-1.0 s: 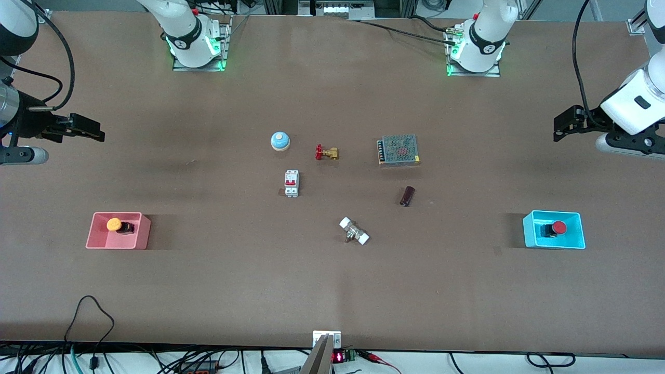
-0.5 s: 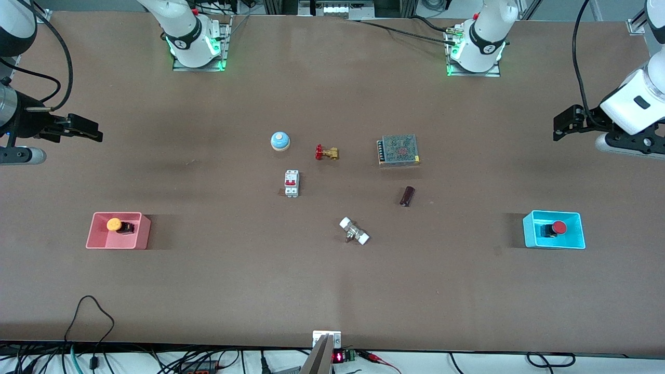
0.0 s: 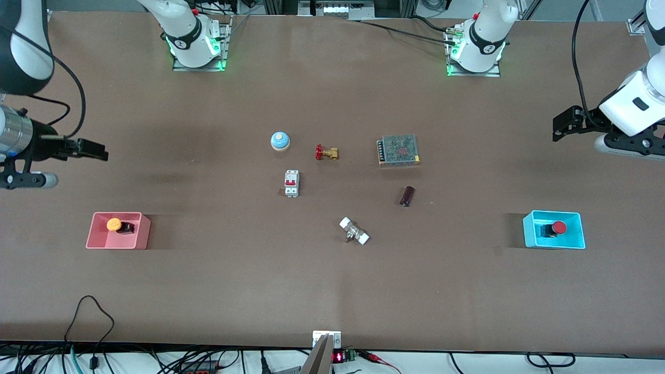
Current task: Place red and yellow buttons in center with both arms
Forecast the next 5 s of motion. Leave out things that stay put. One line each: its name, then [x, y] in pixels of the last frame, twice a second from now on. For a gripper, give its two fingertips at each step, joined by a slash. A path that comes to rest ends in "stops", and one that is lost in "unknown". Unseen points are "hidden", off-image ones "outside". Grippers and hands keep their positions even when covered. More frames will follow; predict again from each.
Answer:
yellow push button: [120, 225] [120, 225] [120, 225] [120, 225] [120, 225] [120, 225] [119, 225] [119, 224] [126, 216] [141, 200] [157, 184]
red push button: [555, 229] [555, 229] [555, 229] [555, 229] [555, 229] [555, 229] [555, 229] [568, 228] [554, 221] [510, 208] [467, 196]
robot's left gripper: [555, 138]/[597, 145] [549, 163]/[588, 168] [559, 222]/[595, 223] [555, 242]/[588, 244] [545, 232]/[574, 233] [541, 230]/[568, 231] [546, 230]/[558, 231] [554, 234]/[565, 235] [565, 225]/[578, 227] [511, 209]/[523, 210] [461, 196]/[472, 197]
robot's right gripper: [68, 156]/[105, 156] [67, 189]/[103, 190] [74, 215]/[107, 215] [84, 225]/[116, 226] [94, 227]/[124, 227] [98, 228]/[128, 227] [102, 227]/[129, 227] [110, 228]/[125, 228] [110, 227]/[122, 227] [89, 205]/[102, 203] [148, 187]/[160, 187]

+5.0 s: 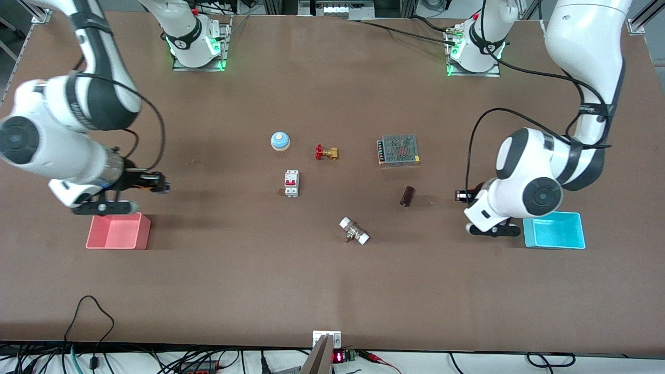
yellow push button: [157, 184] [208, 188] [214, 188] [221, 188] stops
red push button: [465, 195] [440, 191] [432, 189] [431, 189] [436, 189] stops
robot's left gripper: [461, 196]/[472, 196] [438, 194]/[449, 193] [431, 192]/[441, 192] [427, 193]/[449, 192] [432, 194]/[461, 192] [461, 193]/[495, 194] [497, 181]/[535, 182] [514, 165]/[554, 167] [519, 162]/[559, 167] [545, 142]/[588, 148] [542, 140]/[583, 146]
robot's right gripper: [150, 187]/[163, 187] [201, 194]/[212, 193] [206, 194]/[217, 193] [210, 194]/[221, 194] [216, 192]/[227, 192] [213, 192]/[232, 192] [197, 199]/[225, 201] [132, 184]/[165, 188] [66, 156]/[102, 164] [53, 146]/[89, 155] [63, 147]/[98, 155]

